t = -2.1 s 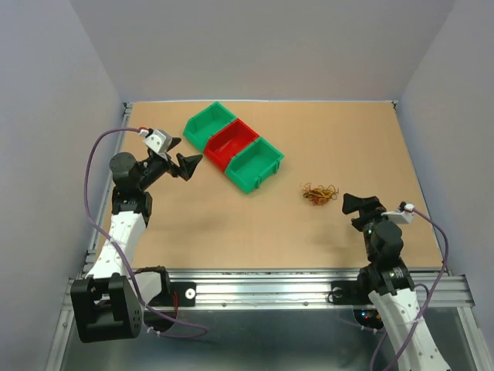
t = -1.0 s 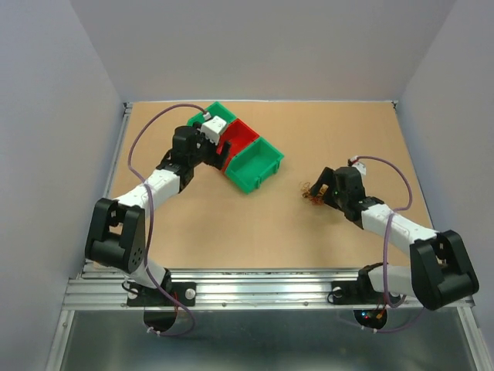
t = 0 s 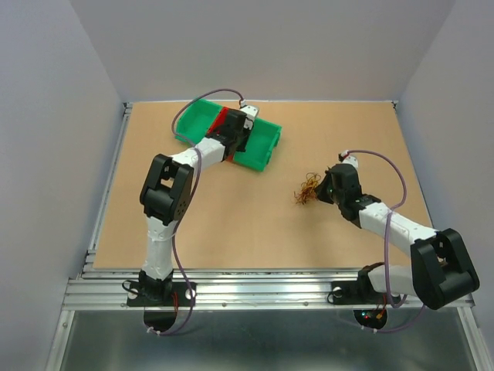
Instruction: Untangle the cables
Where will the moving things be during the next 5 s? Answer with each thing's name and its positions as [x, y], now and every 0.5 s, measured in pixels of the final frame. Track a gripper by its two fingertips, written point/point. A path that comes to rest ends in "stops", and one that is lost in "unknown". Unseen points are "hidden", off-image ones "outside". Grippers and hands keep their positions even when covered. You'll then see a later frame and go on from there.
green and red three-bin tray: [228, 134] [196, 134] [175, 138] [179, 142] stops
thin dark cable: [308, 189] [297, 190] [282, 192] [272, 196] [272, 201] [276, 201] [284, 202] [281, 206] [276, 209] [275, 209] [267, 196]
thin dark cable: [308, 189] [297, 190] [282, 192] [272, 196] [272, 201] [276, 201] [284, 202] [281, 206] [276, 209] [275, 209] [266, 195]
thin red cable: [307, 191] [297, 193] [283, 195] [273, 199] [272, 203] [276, 203] [284, 205] [282, 209] [277, 212] [276, 212] [272, 201]
thin yellow cable: [307, 190] [297, 192] [282, 194] [272, 198] [272, 202] [276, 202] [284, 204] [281, 209] [276, 212] [275, 212] [268, 199]
robot's left gripper: [237, 140]/[242, 143] [186, 132]/[192, 132] [202, 133]/[225, 138] [246, 157]/[261, 176] [258, 168]/[269, 189] [266, 179]/[266, 179] [261, 174]/[266, 181] [265, 176]/[271, 195] [267, 181]/[271, 198] [271, 195]/[271, 195] [265, 181]/[265, 181]
robot's right gripper: [316, 189]/[316, 189] [311, 188]/[311, 188] [286, 192]/[286, 192] [277, 194]/[277, 194] [274, 197]/[274, 197] [273, 198]/[273, 198] [290, 198]/[290, 198] [284, 204]/[284, 204] [277, 206]/[277, 206] [276, 206]/[276, 206] [286, 197]/[286, 197]

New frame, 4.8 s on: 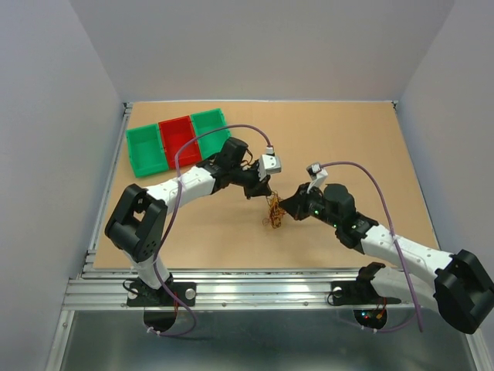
thin dark cable: [275, 209] [252, 170] [242, 174] [266, 193] [264, 192] [260, 191] [260, 182] [281, 177] [302, 180] [336, 195] [314, 183]
thin dark cable: [275, 209] [250, 169] [242, 174] [266, 192] [264, 191] [260, 189] [253, 177] [242, 162] [229, 153] [200, 151] [188, 159]
thin red cable: [276, 212] [266, 180] [252, 179] [268, 200] [269, 200] [262, 195] [259, 184] [251, 171] [245, 167] [208, 166] [188, 163]
thin yellow cable: [275, 212] [253, 172] [242, 176] [265, 197] [263, 195] [259, 194] [257, 185] [251, 171] [239, 162] [201, 159] [187, 158]
robot's left gripper: [271, 193]/[271, 193] [228, 148]/[228, 148] [249, 157]/[249, 157] [261, 171]/[261, 171] [262, 172]/[262, 172] [261, 170]/[261, 170] [244, 153]/[244, 153] [210, 133]/[210, 133] [204, 130]/[204, 130] [202, 129]/[205, 130] [235, 144]/[240, 149]
robot's right gripper: [278, 203]/[278, 203] [317, 195]/[317, 195] [314, 196]/[331, 201] [276, 208]/[295, 201] [258, 201]/[274, 190] [264, 192]/[265, 191] [285, 202]/[285, 202] [330, 194]/[330, 194] [349, 200]/[349, 200] [362, 198]/[362, 198] [322, 178]/[322, 178]

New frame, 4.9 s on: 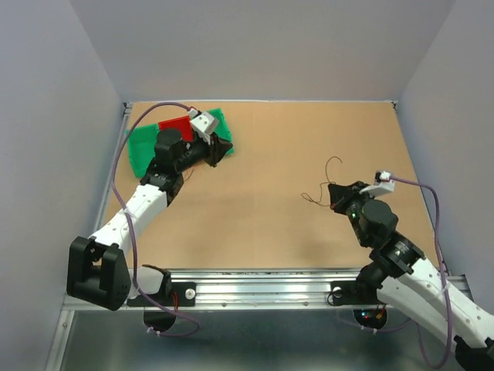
thin dark cable: [323, 188] [278, 165] [298, 164] [273, 162] [242, 140] [212, 118] [212, 108] [212, 99] [210, 93] [212, 105] [212, 124]
thin dark cable: [188, 160] [188, 153] [188, 151] [185, 150] [185, 150] [182, 151] [182, 155] [181, 160] [198, 186] [205, 193] [206, 193]
thin red cable: [188, 164] [190, 162] [188, 164] [187, 163] [186, 162] [184, 159] [184, 153] [184, 147] [204, 173] [218, 190] [216, 188]
thin yellow cable: [186, 158] [188, 155] [187, 154] [185, 153] [185, 153] [183, 154] [183, 149] [184, 145] [204, 170] [214, 181] [214, 181]
robot's left gripper: [229, 141]/[232, 143] [196, 124]/[220, 130] [182, 140]/[204, 146] [170, 138]/[189, 143] [180, 146]/[180, 146] [175, 135]/[175, 135] [171, 136]/[171, 136] [176, 139]/[176, 139] [205, 171]/[205, 171] [209, 176]/[209, 176] [211, 175]/[211, 175]
robot's right gripper: [331, 183]/[331, 183] [295, 150]/[295, 150] [302, 149]/[302, 149] [285, 151]/[285, 151] [243, 122]/[243, 122] [219, 98]/[219, 98] [215, 92]/[215, 92] [213, 78]/[213, 78] [212, 70]/[212, 70] [218, 90]/[218, 90] [219, 123]/[219, 123]

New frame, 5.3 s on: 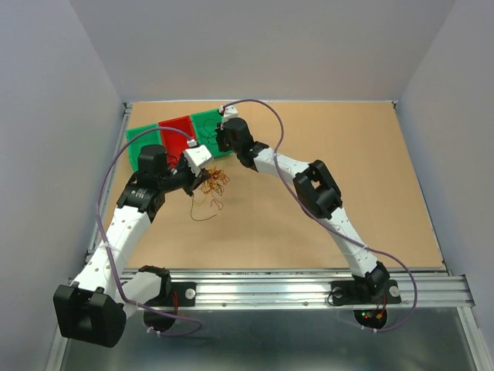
thin dark cable: [206, 193] [206, 193] [207, 194] [210, 196] [214, 199] [219, 203] [224, 206] [246, 205] [258, 201] [263, 202] [279, 208]
thin red cable: [215, 187] [215, 187] [217, 187] [220, 189] [224, 191] [230, 193] [239, 196] [257, 206] [263, 206] [273, 208] [285, 212]
thin yellow cable: [215, 181] [215, 181] [216, 181] [219, 184] [223, 188] [229, 192] [237, 198] [254, 209] [261, 209] [271, 211] [284, 216]
robot's left gripper: [211, 175]/[211, 175] [211, 174]/[211, 174] [211, 175]/[211, 175] [217, 177]/[217, 177] [221, 183]/[221, 183] [221, 181]/[221, 181] [213, 171]/[224, 188] [222, 177]/[234, 198] [231, 172]/[243, 187] [269, 147]/[277, 168] [267, 177]/[273, 197]
robot's right gripper: [218, 138]/[218, 138] [215, 143]/[217, 142] [209, 132]/[221, 127] [248, 179]/[267, 171] [238, 212]/[251, 199] [220, 211]/[230, 201] [250, 199]/[250, 199] [265, 201]/[265, 201] [271, 205]/[271, 205] [285, 207]/[285, 207] [293, 207]/[293, 207]

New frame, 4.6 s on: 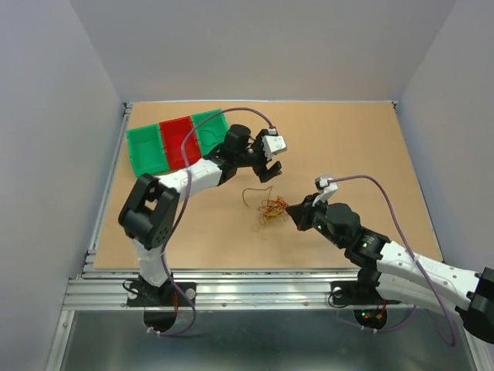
thin dark cable: [264, 202] [283, 209] [288, 216] [291, 216] [293, 215] [285, 188] [272, 168] [279, 173] [286, 191] [274, 164] [272, 165]
thin red cable: [275, 209] [288, 213] [290, 215] [289, 213] [288, 211] [289, 189] [289, 170] [284, 175] [278, 200] [276, 174] [272, 170]
thin yellow cable: [272, 212] [286, 217] [288, 220] [287, 218] [285, 215] [282, 187] [267, 159] [277, 166] [281, 180] [280, 164] [278, 164]
robot's left gripper: [273, 152]/[281, 173] [268, 175]/[274, 194] [269, 180]/[275, 196] [262, 158]/[269, 179] [280, 184]/[284, 204] [279, 185]/[279, 185] [249, 149]/[249, 149] [260, 150]/[260, 150] [275, 175]/[275, 175] [253, 147]/[253, 147] [224, 135]/[224, 135]
robot's right gripper: [286, 207]/[286, 207] [296, 206]/[296, 206] [297, 212]/[297, 212] [295, 205]/[295, 205] [289, 198]/[289, 198] [303, 189]/[303, 189] [350, 194]/[350, 194] [311, 191]/[334, 196] [285, 181]/[292, 180] [318, 176]/[318, 176] [344, 185]/[344, 186]

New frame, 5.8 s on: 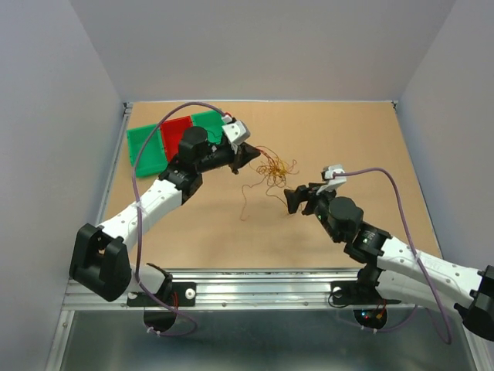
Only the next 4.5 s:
thin dark cable: [276, 180] [284, 201] [297, 202] [294, 199] [280, 193] [266, 193] [251, 203] [245, 212] [245, 227] [244, 234]
thin red cable: [263, 179] [265, 184] [276, 172] [270, 169] [253, 171] [240, 182] [235, 209] [232, 211] [209, 187] [147, 224]
thin yellow cable: [276, 171] [287, 193] [293, 188] [280, 182] [255, 175] [240, 165] [239, 149] [218, 118] [116, 86] [66, 62]
robot's left gripper: [259, 151]/[259, 151] [262, 155]/[262, 155] [252, 144]/[254, 145] [218, 130]/[218, 130] [203, 119]/[203, 119] [235, 114]/[235, 114] [242, 113]/[242, 113] [214, 70]/[214, 70] [20, 31]/[20, 31] [95, 50]/[95, 50]
robot's right gripper: [285, 188]/[308, 183] [282, 178]/[282, 178] [306, 182]/[306, 182] [330, 185]/[330, 185] [328, 187]/[329, 187] [283, 195]/[304, 187] [232, 188]/[247, 167] [226, 186]/[229, 182] [259, 217]/[259, 217] [267, 217]/[273, 214]

